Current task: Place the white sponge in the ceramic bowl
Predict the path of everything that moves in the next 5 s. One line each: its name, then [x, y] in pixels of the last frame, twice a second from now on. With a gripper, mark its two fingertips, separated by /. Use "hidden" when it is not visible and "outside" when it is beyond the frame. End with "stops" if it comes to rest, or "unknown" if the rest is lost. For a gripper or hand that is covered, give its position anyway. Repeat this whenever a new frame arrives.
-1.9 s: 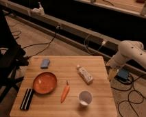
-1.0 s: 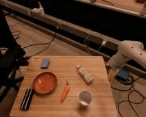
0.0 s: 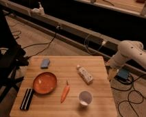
robot's right gripper: [109, 79]/[107, 66] [109, 78]/[104, 65] [96, 71]/[88, 59] [83, 67]/[74, 57] [82, 70]/[74, 60] [76, 69]/[68, 60] [64, 64]/[55, 56] [63, 64]/[54, 55] [60, 62]/[51, 54] [55, 61]/[44, 54] [53, 61]/[41, 55]

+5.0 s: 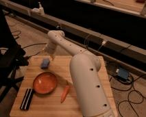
pale blue sponge: [45, 64] [45, 64] [45, 64] [45, 64] [45, 64] [45, 64] [45, 64] [44, 64] [42, 63] [41, 61] [40, 61]
robot's right gripper: [53, 61]/[41, 55] [50, 63]/[38, 58] [50, 65]/[39, 60] [52, 65]/[41, 61] [54, 66]/[42, 62] [53, 66]/[41, 62] [49, 67]/[38, 63] [46, 68]/[41, 66] [44, 67]/[44, 67] [43, 62]/[42, 62] [42, 63]/[42, 62]

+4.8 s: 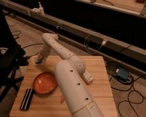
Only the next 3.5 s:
pale blue sponge: [40, 59] [40, 64] [40, 68] [40, 71] [40, 73] [39, 79] [41, 84] [42, 86]
robot's right gripper: [42, 62]/[42, 62] [42, 65]/[41, 65] [44, 72]/[43, 71] [44, 73]/[43, 72] [44, 76]/[43, 75] [46, 83]/[40, 80] [49, 88]/[37, 83] [49, 88]/[37, 83]

